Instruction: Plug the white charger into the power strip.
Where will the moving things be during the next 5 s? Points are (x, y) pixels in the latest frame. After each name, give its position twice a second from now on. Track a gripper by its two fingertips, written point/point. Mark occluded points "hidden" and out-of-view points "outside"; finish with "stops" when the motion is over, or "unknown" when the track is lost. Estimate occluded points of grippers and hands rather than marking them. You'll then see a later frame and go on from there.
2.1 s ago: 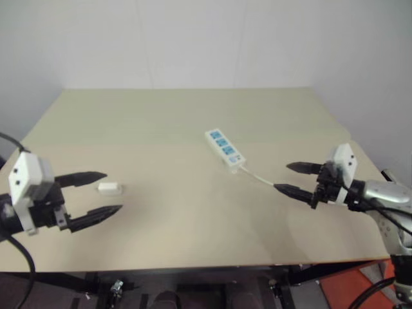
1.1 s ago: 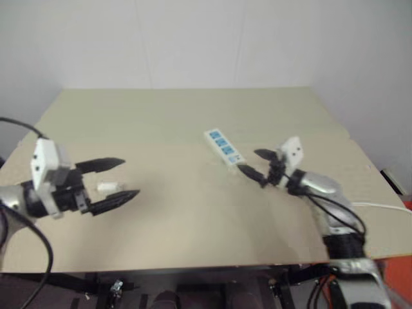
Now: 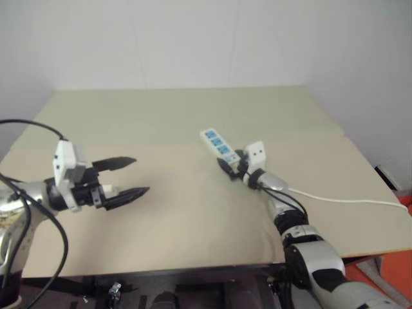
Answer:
white power strip with blue sockets: (220, 147) (217, 148) (215, 148) (207, 168) (196, 197) (192, 199) (193, 198) (193, 197) (194, 196) (194, 203) (195, 206)
white charger: (105, 191) (103, 192) (100, 194) (100, 194) (100, 194) (102, 192) (104, 191) (107, 191) (117, 187) (160, 156) (192, 175)
left gripper: (137, 160)/(150, 188) (137, 160)/(150, 188) (137, 160)/(150, 188) (124, 158)/(135, 187) (103, 158)/(107, 188) (96, 172)/(90, 198) (106, 180)/(101, 205) (114, 185)/(112, 207) (122, 184)/(123, 196) (168, 153)/(168, 162) (202, 167)/(202, 179)
right gripper: (234, 151)/(217, 158) (232, 153)/(216, 159) (230, 155)/(214, 161) (226, 168)/(214, 181) (220, 188)/(214, 211) (217, 190)/(212, 214) (217, 191)/(211, 213) (218, 191)/(211, 213) (218, 191)/(212, 213) (218, 193)/(214, 217) (218, 194)/(217, 218)

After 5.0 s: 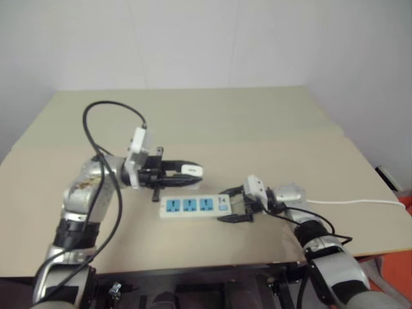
white charger: (192, 175) (203, 187) (209, 196) (209, 197) (208, 198) (209, 196) (210, 198) (208, 200) (205, 202) stops
left gripper: (202, 167)/(202, 179) (212, 179)/(212, 191) (218, 189)/(219, 199) (218, 190)/(220, 200) (217, 191)/(218, 201) (218, 190)/(218, 200) (219, 191)/(220, 201) (217, 193)/(217, 204) (213, 195)/(214, 206) (209, 196)/(211, 208) (209, 196)/(212, 208)

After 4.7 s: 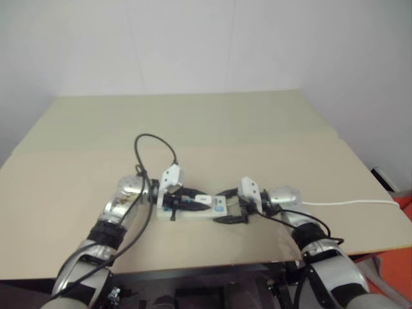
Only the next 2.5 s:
left gripper: (209, 196)/(211, 208) (209, 196)/(212, 208) (209, 196)/(211, 209) (203, 196)/(206, 221) (186, 194)/(187, 221) (145, 192)/(145, 220)
right gripper: (215, 195)/(212, 220) (216, 195)/(213, 220) (216, 195)/(213, 220) (217, 196)/(214, 220) (221, 193)/(220, 219) (254, 180)/(251, 205)

